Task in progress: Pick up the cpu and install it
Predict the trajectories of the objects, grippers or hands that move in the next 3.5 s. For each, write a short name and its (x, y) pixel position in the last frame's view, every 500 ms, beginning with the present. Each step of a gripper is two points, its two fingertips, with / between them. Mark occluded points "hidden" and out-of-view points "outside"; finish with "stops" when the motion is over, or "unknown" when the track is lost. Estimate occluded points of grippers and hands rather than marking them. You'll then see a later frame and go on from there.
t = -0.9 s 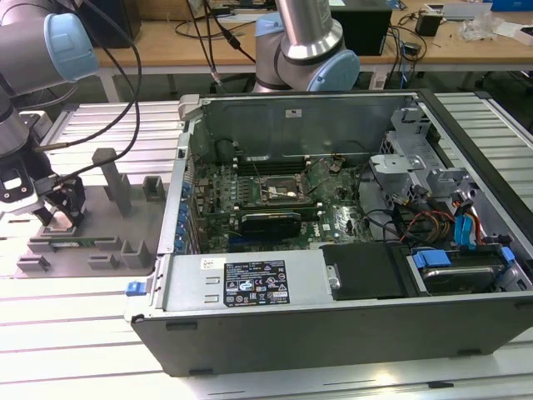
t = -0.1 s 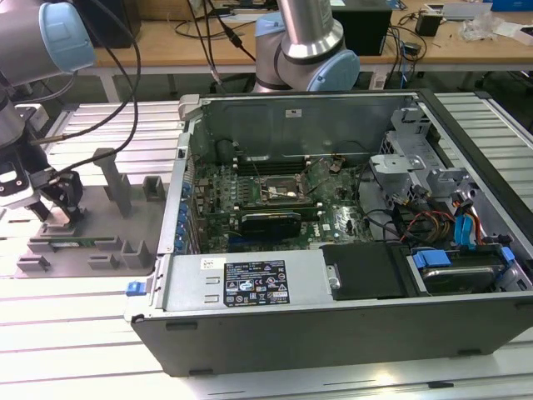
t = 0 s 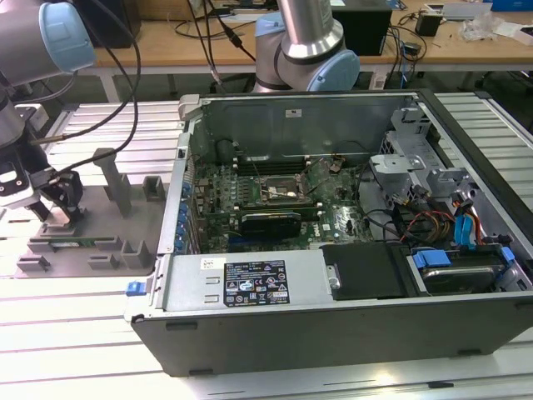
silver square CPU: (57, 217) (57, 217) (56, 215) (54, 212) (51, 208) (47, 203) (43, 197) (40, 194)
gripper: (77, 222)/(52, 223) (77, 222)/(52, 223) (77, 221)/(51, 222) (75, 218)/(49, 219) (72, 213)/(45, 214) (68, 208)/(41, 209) (64, 202)/(37, 203) (60, 197)/(32, 198)

